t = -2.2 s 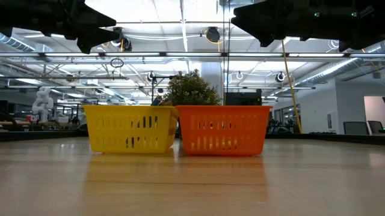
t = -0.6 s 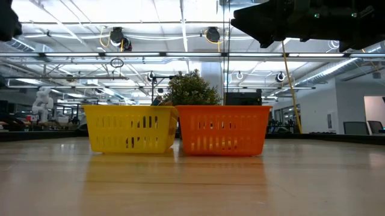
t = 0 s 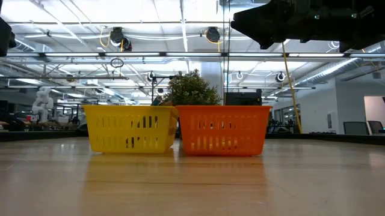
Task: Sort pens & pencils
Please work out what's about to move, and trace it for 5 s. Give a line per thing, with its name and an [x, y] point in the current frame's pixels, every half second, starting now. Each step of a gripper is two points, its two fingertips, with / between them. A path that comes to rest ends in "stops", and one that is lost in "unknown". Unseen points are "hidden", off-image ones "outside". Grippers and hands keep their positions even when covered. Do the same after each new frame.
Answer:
yellow pen: hidden hidden hidden hidden hidden hidden hidden hidden [12, 119] [89, 58] [135, 25]
robot's left gripper: outside outside outside outside [6, 100]/[6, 100] outside outside outside outside [119, 13]/[119, 12] [146, 17]/[146, 15]

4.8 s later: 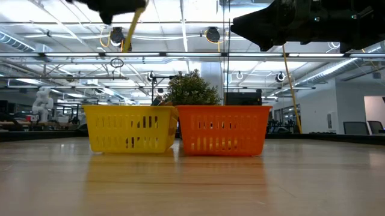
yellow pen: [135, 21] [135, 30] [146, 32] [179, 43] [182, 31] [182, 21] [187, 22] [197, 27] [195, 29] [201, 27] [223, 23]
robot's left gripper: [144, 7]/[144, 5] [140, 16]/[139, 14] [143, 16]/[143, 14] [182, 27]/[182, 25] [183, 14]/[183, 12] [182, 3]/[182, 1] [190, 4]/[190, 1] [197, 13]/[197, 11] [195, 13]/[195, 11] [188, 27]/[190, 18] [138, 18]/[136, 4]
robot's right gripper: [234, 23]/[232, 28] [234, 24]/[232, 30] [233, 33]/[231, 39] [195, 56]/[197, 60] [189, 45]/[191, 52] [189, 45]/[190, 52] [189, 46]/[190, 53] [189, 50]/[191, 56] [190, 52]/[190, 53] [194, 49]/[195, 49] [222, 46]/[222, 46]

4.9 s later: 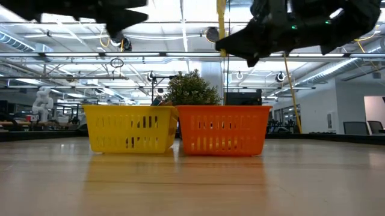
yellow pen: [222, 23] [229, 23] [236, 22] [226, 39] [219, 57] [213, 85] [206, 112] [206, 121] [209, 126] [212, 130] [212, 130]
robot's left gripper: [150, 18]/[148, 4] [122, 26]/[117, 13] [122, 25]/[117, 12] [122, 25]/[117, 12] [122, 27]/[117, 14] [122, 27]/[117, 15] [122, 27]/[117, 15] [122, 26]/[117, 14] [122, 26]/[117, 14] [122, 29]/[118, 18] [122, 31]/[118, 20]
robot's right gripper: [216, 46]/[216, 47] [231, 43]/[230, 44] [231, 45]/[231, 46] [233, 53]/[232, 53] [224, 96]/[222, 95] [227, 102]/[226, 101] [236, 112]/[234, 110] [216, 89]/[216, 88] [191, 61]/[191, 61] [225, 34]/[225, 34] [254, 39]/[254, 39]

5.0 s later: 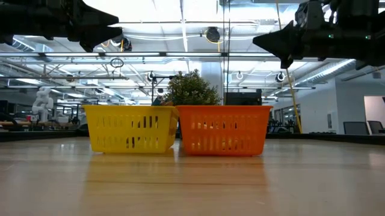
robot's left gripper: [122, 31]/[118, 20] [122, 31]/[118, 20] [122, 37]/[119, 26] [123, 42]/[114, 29] outside outside outside outside outside outside outside
robot's right gripper: [254, 39]/[254, 39] [253, 42]/[253, 42] [253, 42]/[253, 42] [253, 42]/[253, 42] [253, 42]/[253, 42] [253, 44]/[253, 44] [253, 45]/[253, 45] [253, 47]/[253, 47] stops

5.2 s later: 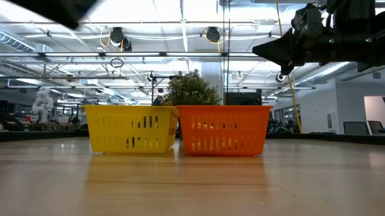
blue pencil: hidden [194, 25] [153, 18] [145, 17] [144, 25] [142, 35] [144, 48] [146, 66] [151, 71] [150, 78] [147, 86]
yellow basket: [131, 128] [131, 128] [131, 128] [131, 128] [131, 128] [131, 128] [131, 128] [131, 128] [131, 128] [128, 127] [123, 125]
bunch of blue pencils: [144, 123] [144, 123] [144, 123] [144, 123] [144, 123] [144, 123] [144, 123] [144, 123] [144, 123] [126, 120] [94, 116]
robot's left gripper: [71, 23]/[71, 23] [171, 51]/[171, 51] [148, 35]/[148, 35] [143, 34]/[143, 34] [143, 36]/[143, 36] [135, 64]/[135, 64] [127, 92]/[127, 92] [130, 104]/[130, 104] [130, 105]/[129, 106] [121, 115]/[120, 116] [123, 113]/[122, 113]

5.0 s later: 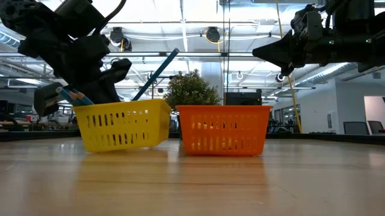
blue pencil: [147, 86] [103, 118] [116, 119] [125, 119] stops
bunch of blue pencils: [94, 116] [91, 116] [105, 118] stops
robot's left gripper: [123, 113]/[122, 113] [126, 111]/[120, 115] [133, 103]/[127, 107] [145, 57]/[142, 58] [119, 10]/[119, 10] [110, 40]/[110, 40] [98, 29]/[98, 29] [95, 42]/[95, 42] [92, 53]/[92, 53] [96, 56]/[95, 56] [96, 56]/[95, 55]
robot's right gripper: [253, 51]/[253, 51] [253, 51]/[253, 51] [253, 51]/[253, 51] [253, 51]/[253, 51] [253, 51]/[253, 51] [253, 51]/[253, 51] [253, 56]/[253, 56] [253, 55]/[253, 55] [253, 55]/[253, 55] [263, 50]/[263, 50] [288, 54]/[288, 54]

